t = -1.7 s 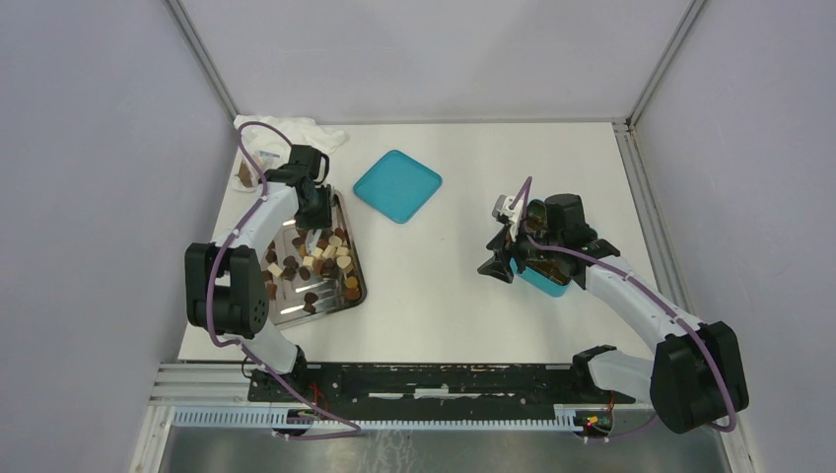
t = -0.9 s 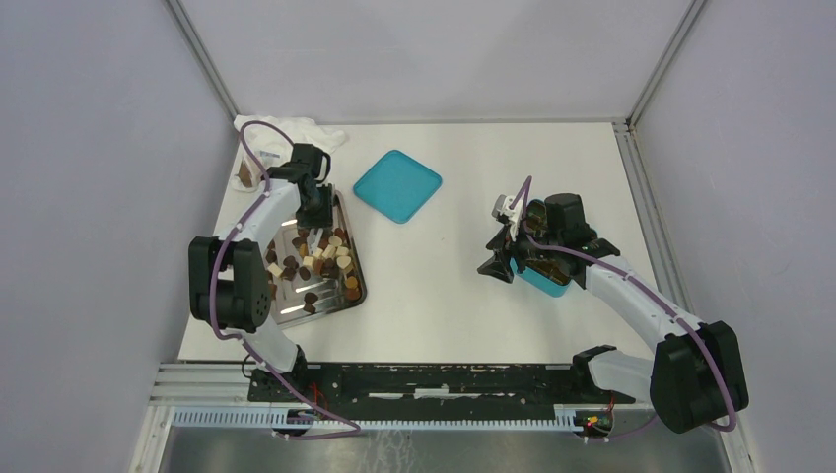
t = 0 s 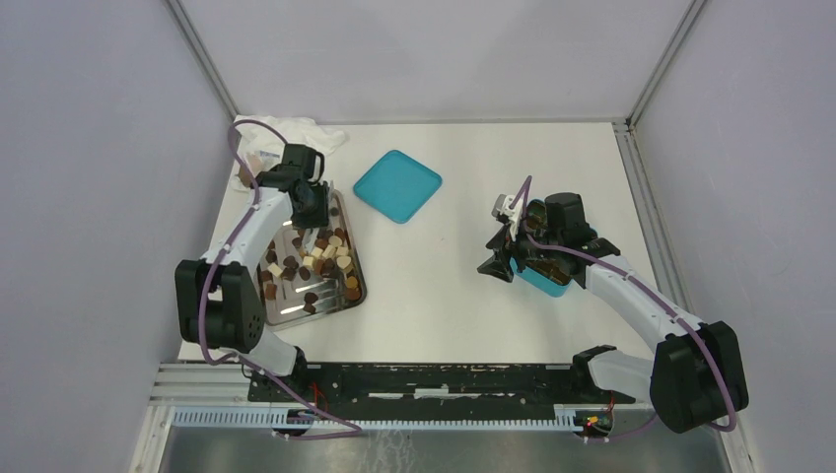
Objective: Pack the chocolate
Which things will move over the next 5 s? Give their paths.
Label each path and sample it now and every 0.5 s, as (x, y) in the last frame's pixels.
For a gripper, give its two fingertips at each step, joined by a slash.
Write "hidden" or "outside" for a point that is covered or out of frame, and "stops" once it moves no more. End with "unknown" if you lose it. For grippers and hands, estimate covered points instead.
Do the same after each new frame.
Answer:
metal tongs: (317, 218) (338, 226) (394, 231) (464, 231) (506, 232) (512, 235) (514, 236) (508, 234) (478, 221) (381, 201) (329, 206)
robot's left gripper: (313, 229)/(324, 228) (323, 236)/(334, 235) (393, 242)/(404, 244) (467, 243)/(478, 247) (499, 243)/(510, 247) (500, 244)/(510, 249) (500, 241)/(513, 248) (501, 242)/(513, 248) (473, 229)/(485, 235) (370, 209)/(384, 210) (322, 215)/(337, 215)
robot's right gripper: (478, 268)/(486, 246) (486, 260)/(495, 238) (536, 228)/(557, 212) (598, 225)/(627, 218) (600, 226)/(629, 220) (596, 227)/(625, 219) (594, 226)/(622, 219) (593, 227)/(621, 219) (580, 222)/(606, 209) (505, 265)/(513, 237) (404, 281)/(407, 256)

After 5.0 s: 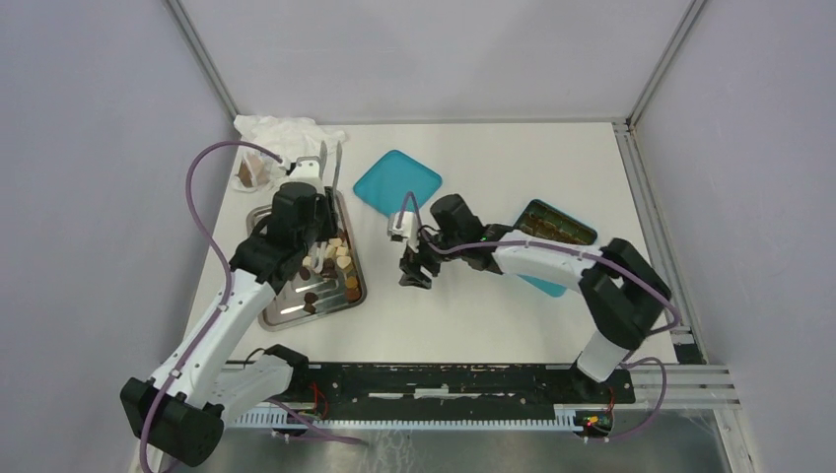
metal tongs: (325, 206) (293, 201) (294, 200) (313, 205) (333, 209) (352, 214) (378, 241) (404, 268) (414, 275) (414, 271) (414, 268)
metal tray of chocolates: (306, 259) (306, 259) (306, 259) (337, 259) (368, 259) (400, 259) stops
teal lid: (397, 186) (397, 186) (397, 186) (404, 181) (412, 176) (419, 171) stops
white chocolate piece: (336, 242) (336, 242) (336, 242) (367, 239) (398, 236) (430, 233) hidden hidden hidden hidden hidden
robot's left gripper: (320, 216)/(334, 215) (291, 212)/(305, 209) (292, 212)/(306, 209) (292, 212)/(306, 209) (308, 212)/(321, 211) (353, 225)/(363, 226) (397, 278)/(408, 282) (396, 286)/(409, 292) (402, 280)/(414, 287) stops
robot's right gripper: (400, 281)/(404, 256) (359, 260)/(370, 251) (354, 265)/(363, 258) (368, 259)/(374, 253) (424, 252)/(430, 246) (462, 235)/(473, 223) (503, 236)/(517, 209) (519, 242)/(533, 219) stops

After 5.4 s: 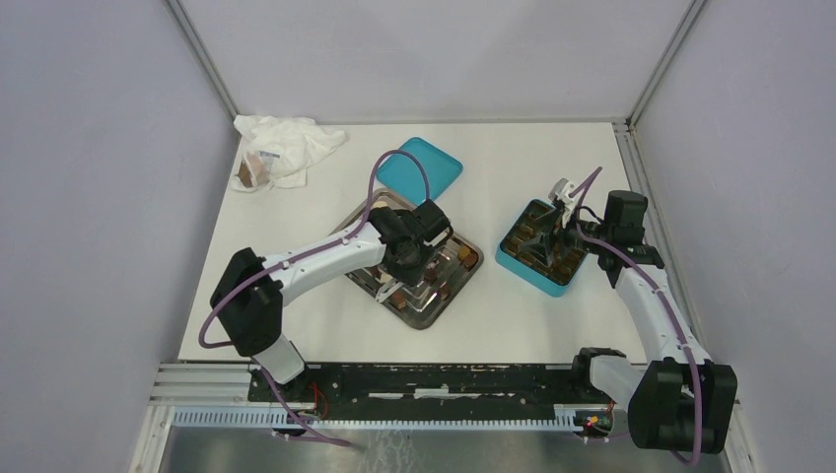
metal tongs: (414, 268) (413, 264) (429, 255) (467, 248) (492, 248) (499, 250) (500, 252) (500, 252) (496, 253) (469, 264) (441, 276)
robot's left gripper: (401, 278)/(410, 283) (403, 272)/(412, 276) (422, 268)/(430, 272) (465, 259)/(473, 263) (494, 253)/(503, 257) (493, 254)/(502, 258) (492, 256)/(501, 261) (493, 255)/(502, 261) (492, 254)/(502, 260) (469, 258)/(477, 262) (424, 279)/(433, 283)
robot's right gripper: (519, 244)/(532, 222) (519, 244)/(532, 222) (535, 229)/(554, 209) (584, 201)/(617, 200) (588, 199)/(622, 201) (588, 199)/(621, 201) (587, 199)/(621, 200) (587, 199)/(621, 200) (587, 199)/(620, 200) (564, 206)/(594, 196) (547, 218)/(572, 202)

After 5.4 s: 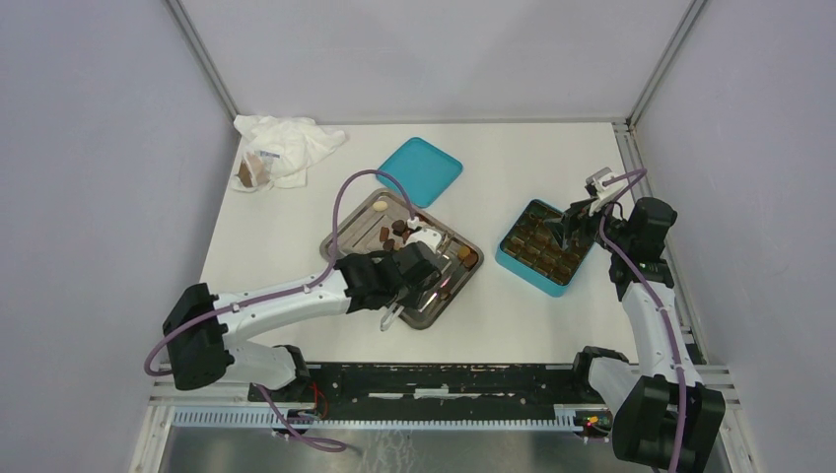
metal tongs: (417, 286) (422, 280) (421, 276) (421, 275) stops
robot's left gripper: (409, 287)/(419, 292) (408, 278)/(420, 283) (408, 277)/(420, 282) (407, 277)/(419, 282) (408, 274)/(421, 280) (409, 272)/(422, 277) (408, 271)/(421, 276) (409, 273)/(422, 278) (408, 276)/(421, 280) (409, 275)/(421, 280) (410, 269)/(422, 273)

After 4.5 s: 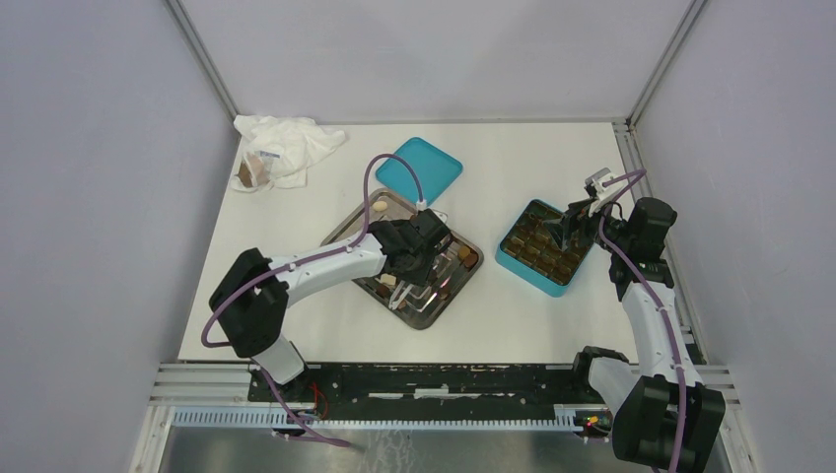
metal tongs: (421, 272) (418, 269) (417, 265) (416, 265) (413, 267) (413, 267) (417, 266) (421, 264) (436, 267) (469, 276) (479, 279)
teal compartment box: (546, 247) (546, 247) (546, 247) (546, 247) (546, 247) (546, 247) (547, 248) (548, 249) (543, 258) (542, 272) (542, 272)
white chocolate piece: hidden hidden (443, 231) (444, 231) (443, 230) (443, 230) (447, 227) (452, 225) (472, 228) (505, 244) (514, 250)
robot's left gripper: (409, 275)/(421, 280) (410, 269)/(422, 273) (407, 271)/(419, 275) (409, 274)/(420, 278) (407, 275)/(419, 279) (407, 275)/(418, 280) (408, 275)/(419, 279) (413, 271)/(424, 276) (431, 275)/(441, 280) (469, 287)/(478, 293) (471, 289)/(482, 296)
robot's right gripper: (544, 221)/(568, 204) (544, 221)/(568, 205) (543, 223)/(567, 206) (566, 216)/(582, 197) (560, 214)/(571, 198) (555, 218)/(559, 211) (560, 213)/(560, 213) (563, 208)/(563, 208) (553, 224)/(553, 224) (555, 238)/(557, 235) (552, 242)/(565, 228)

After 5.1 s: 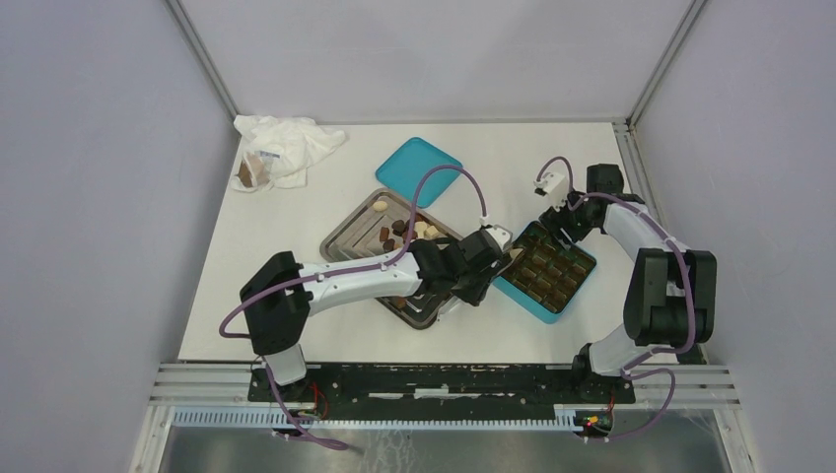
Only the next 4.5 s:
metal tongs: (482, 280) (483, 281) (483, 281) (467, 273) (426, 257) (407, 253) stops
robot's left gripper: (472, 289)/(482, 296) (473, 289)/(483, 296) (471, 288)/(484, 297) (464, 282)/(477, 290) (412, 259)/(425, 263) (396, 260)/(409, 266) stops
robot's right gripper: (554, 241)/(569, 224) (556, 231)/(574, 212) (548, 221)/(566, 200) (537, 228)/(554, 207) (536, 237)/(553, 218) stops

